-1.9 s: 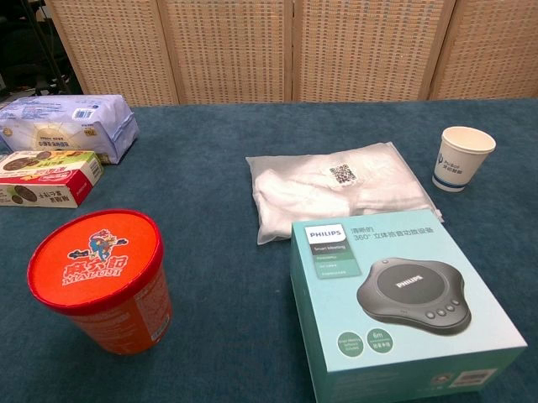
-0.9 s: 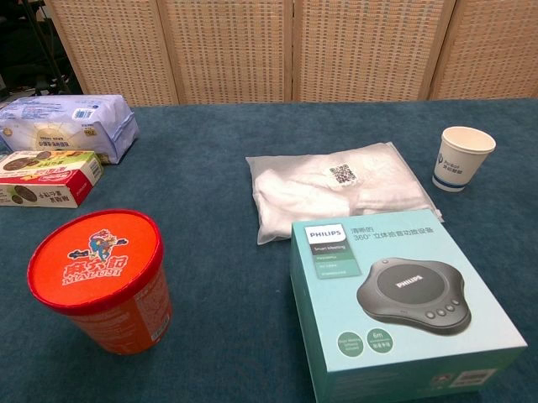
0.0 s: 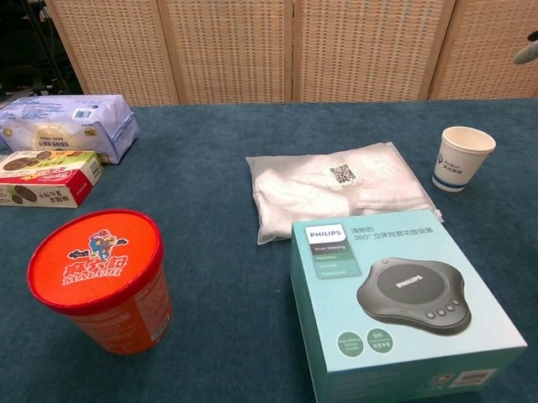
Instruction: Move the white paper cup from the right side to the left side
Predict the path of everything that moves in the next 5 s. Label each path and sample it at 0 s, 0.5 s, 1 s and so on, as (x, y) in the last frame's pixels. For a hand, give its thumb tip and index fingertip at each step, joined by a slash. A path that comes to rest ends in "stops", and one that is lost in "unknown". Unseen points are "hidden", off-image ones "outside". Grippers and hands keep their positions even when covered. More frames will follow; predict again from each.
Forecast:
white paper cup: (461, 159) (461, 159) (461, 159) (461, 159) (461, 159) (461, 158) (447, 143) (387, 124) (295, 142) (212, 180) (217, 195)
right robot hand: (536, 126)/(515, 61) (499, 149)/(469, 94) (482, 163)/(460, 115) (473, 165)/(452, 119) (474, 167)/(456, 125) (470, 163)/(459, 127) (454, 146)/(446, 111) (398, 130)/(385, 90) (304, 150)/(289, 107) (217, 188)/(203, 144) (224, 203)/(209, 159)

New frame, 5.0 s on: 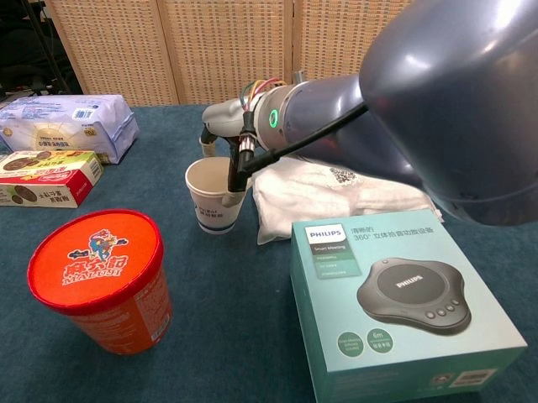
white paper cup: (217, 195) (224, 213) (219, 214) stops
right robot hand: (224, 203)/(209, 159) (231, 223)/(217, 178) (245, 240)/(213, 172) (303, 195)/(265, 128) (427, 136)/(388, 61) outside outside outside outside outside outside
left robot hand: outside outside outside outside outside (0, 222)/(8, 118) (9, 205)/(49, 91) (72, 179)/(120, 78) (151, 173)/(199, 94) (201, 202)/(247, 131) (200, 221)/(245, 155)

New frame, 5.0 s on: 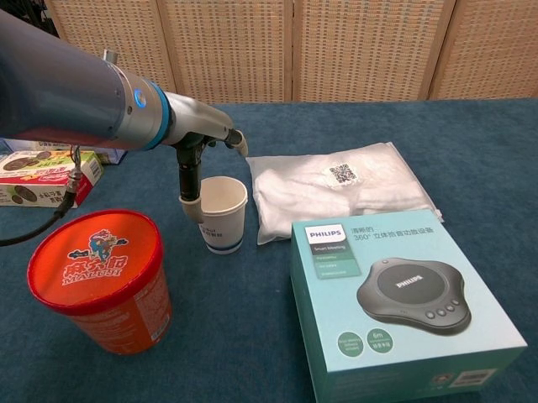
white paper cup: (219, 214) (219, 214) (219, 213) (209, 202) (125, 158) (90, 150) (53, 144) (11, 140) hidden (0, 192) (2, 197)
left robot hand: (200, 221)/(245, 155) (199, 231)/(236, 176) (201, 220)/(229, 176) (190, 206)/(217, 166) (105, 160)/(128, 121) (71, 152)/(91, 115) (29, 146)/(52, 107) (0, 142)/(6, 100) outside outside outside

